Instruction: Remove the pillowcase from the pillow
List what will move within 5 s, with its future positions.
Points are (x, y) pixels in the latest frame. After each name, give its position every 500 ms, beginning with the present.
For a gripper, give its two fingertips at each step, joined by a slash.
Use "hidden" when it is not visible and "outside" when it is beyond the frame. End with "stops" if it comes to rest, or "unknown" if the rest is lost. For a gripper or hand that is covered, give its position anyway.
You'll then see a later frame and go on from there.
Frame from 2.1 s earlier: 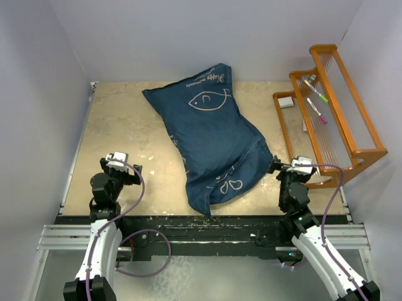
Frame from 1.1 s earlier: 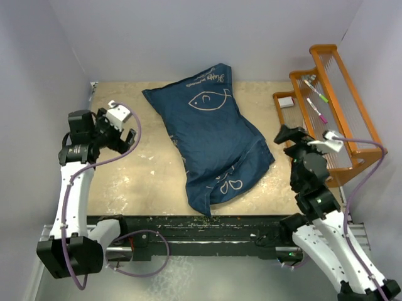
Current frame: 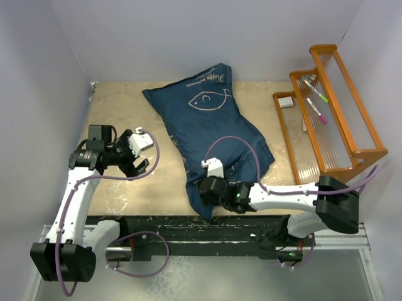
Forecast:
dark blue pillowcase: (210, 136) (210, 137) (204, 122) (196, 123) (192, 117) (194, 114) (197, 110) (196, 115) (181, 127) (179, 127) (183, 119)
robot's left gripper: (135, 151)/(146, 170) (136, 153)/(145, 174) (138, 157)/(146, 177) (147, 149)/(155, 170) (149, 139)/(157, 161) (158, 126)/(162, 147) (176, 122)/(174, 134) (166, 124)/(170, 136) (176, 139)/(172, 152) (167, 143)/(156, 158) (168, 135)/(167, 136)
robot's right gripper: (201, 196)/(216, 190) (207, 198)/(220, 194) (189, 144)/(189, 144) (168, 128)/(168, 128) (152, 103)/(152, 103) (151, 103)/(151, 103) (154, 99)/(154, 99) (150, 79)/(151, 79) (138, 88)/(138, 88) (138, 91)/(138, 91) (144, 98)/(144, 98)

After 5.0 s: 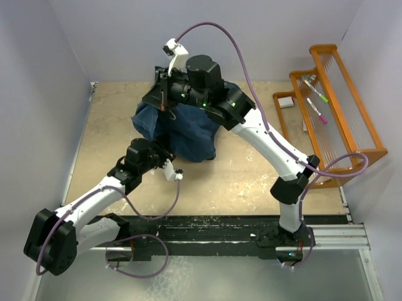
dark blue pillowcase: (183, 119) (160, 92) (153, 90) (161, 99) (162, 105) (152, 116) (142, 130) (137, 145) (138, 148) (151, 137) (148, 141)
cream pillow: hidden (170, 100) (171, 102) (172, 103) (171, 107) (164, 114) (156, 125) (152, 138) (157, 138) (172, 124) (169, 128)
robot's left gripper: (168, 135)/(167, 137) (163, 93)/(163, 93) (161, 91)/(161, 91) (162, 92)/(162, 92) (164, 105)/(164, 105) (163, 118)/(163, 118) (153, 101)/(165, 127) (161, 97)/(164, 103) (152, 83)/(152, 83) (151, 92)/(166, 118) (163, 112)/(170, 127)
robot's right gripper: (143, 98)/(143, 98) (196, 76)/(216, 70) (211, 111)/(227, 100) (190, 111)/(204, 100) (194, 107)/(210, 91) (181, 106)/(190, 91) (169, 109)/(169, 109) (159, 126)/(160, 126) (170, 135)/(170, 135) (191, 112)/(191, 112) (187, 122)/(187, 121)

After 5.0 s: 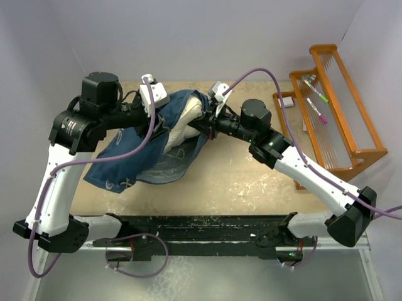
dark blue pillowcase: (148, 141) (148, 136) (151, 133) (155, 135) (146, 157) (145, 160) (154, 151) (162, 111) (167, 109) (167, 111) (164, 118)
cream pillow: (170, 129) (168, 128) (168, 128) (166, 132) (151, 152) (154, 152) (171, 129) (171, 100) (171, 97) (171, 100) (169, 107)
robot's left gripper: (163, 111)/(171, 128) (162, 115)/(164, 120) (147, 98)/(147, 98) (145, 97)/(145, 97) (151, 108)/(159, 121) (155, 125)/(155, 125) (132, 93)/(147, 105) (115, 78)/(139, 105) (129, 87)/(148, 110) (128, 87)/(132, 91) (116, 85)/(116, 85)
robot's right gripper: (187, 121)/(187, 121) (188, 121)/(188, 121) (189, 123)/(190, 123) (192, 124)/(192, 123) (162, 148)/(162, 148) (169, 147)/(169, 147) (193, 109)/(194, 109) (198, 88)/(198, 88) (193, 90)/(194, 90) (186, 101)/(187, 101) (191, 106)/(191, 106)

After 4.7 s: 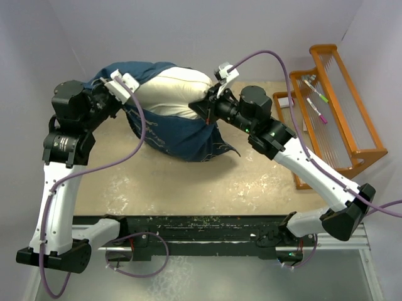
dark blue pillowcase: (165, 113) (164, 123) (163, 135) (163, 142) (164, 144) (162, 147) (159, 149) (162, 144) (168, 138) (177, 131) (179, 132)
cream pillow: (170, 103) (169, 111) (166, 118) (164, 121) (165, 126) (169, 131) (175, 130) (178, 123) (182, 116) (184, 109) (185, 109)
robot's left gripper: (122, 87)/(122, 87) (112, 79)/(112, 79) (98, 67)/(117, 76) (105, 64)/(125, 78) (99, 58)/(99, 58) (109, 80)/(115, 84) (104, 78)/(128, 102) (116, 106)/(131, 132) (101, 80)/(124, 109) (112, 99)/(129, 130) (108, 87)/(126, 114)
robot's right gripper: (189, 104)/(189, 104) (193, 113)/(193, 113) (193, 120)/(193, 119) (186, 121)/(186, 121) (181, 124)/(181, 124) (199, 130)/(199, 130) (206, 118)/(206, 117) (202, 112)/(202, 112) (211, 99)/(211, 99) (213, 96)/(214, 96) (211, 100)/(211, 99)

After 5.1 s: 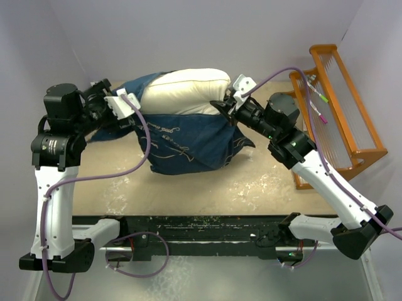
dark blue pillowcase: (180, 132) (185, 135) (185, 137) (191, 137) (180, 142) (171, 143) (171, 138) (171, 140) (168, 143) (162, 148) (162, 151)
cream pillow: (185, 109) (184, 108) (185, 106) (186, 105) (162, 115) (154, 118) (152, 118) (151, 121) (148, 123) (144, 126) (145, 129)
robot's left gripper: (112, 89)/(125, 111) (114, 109)/(114, 109) (121, 126)/(122, 128) (102, 84)/(123, 112) (130, 81)/(144, 109) (149, 103)/(149, 105) (145, 109)/(145, 109) (143, 112)/(144, 112) (140, 112)/(141, 112) (139, 115)/(139, 116) (141, 120)/(141, 121)
robot's right gripper: (212, 99)/(212, 99) (215, 100)/(215, 99) (221, 94)/(222, 94) (220, 90)/(220, 90) (180, 97)/(180, 97) (176, 99)/(178, 97) (198, 97)/(212, 90) (203, 99)/(204, 98) (227, 107)/(227, 107) (216, 87)/(231, 84) (180, 89)/(195, 86)

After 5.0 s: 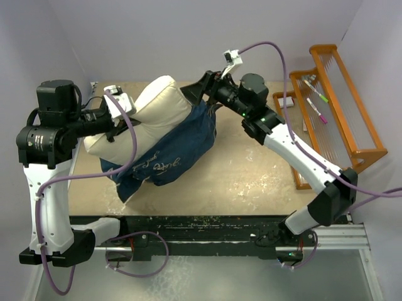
dark blue pillowcase: (162, 150) (168, 154) (172, 155) (168, 160) (149, 158) (156, 157) (159, 161) (168, 158) (172, 154) (176, 149) (190, 149)
cream pillow: (145, 129) (149, 134) (154, 135) (153, 137) (143, 127) (155, 127) (158, 133) (176, 125) (185, 118) (192, 112) (207, 102)
robot's left gripper: (141, 119)/(141, 120) (144, 128)/(144, 129) (143, 129)/(143, 130) (138, 130)/(139, 131) (136, 110)/(137, 111) (154, 113)/(154, 113) (160, 121)/(160, 122) (149, 103)/(158, 130) (128, 119)/(141, 143) (142, 135)/(142, 135) (144, 150)/(145, 151)
robot's right gripper: (181, 88)/(195, 84) (179, 94)/(189, 91) (199, 104)/(199, 104) (212, 121)/(212, 121) (226, 111)/(231, 111) (191, 98)/(201, 68) (173, 126)/(173, 102) (199, 98)/(200, 96) (219, 97)/(220, 95) (222, 92)/(223, 90) (244, 67)/(245, 67)

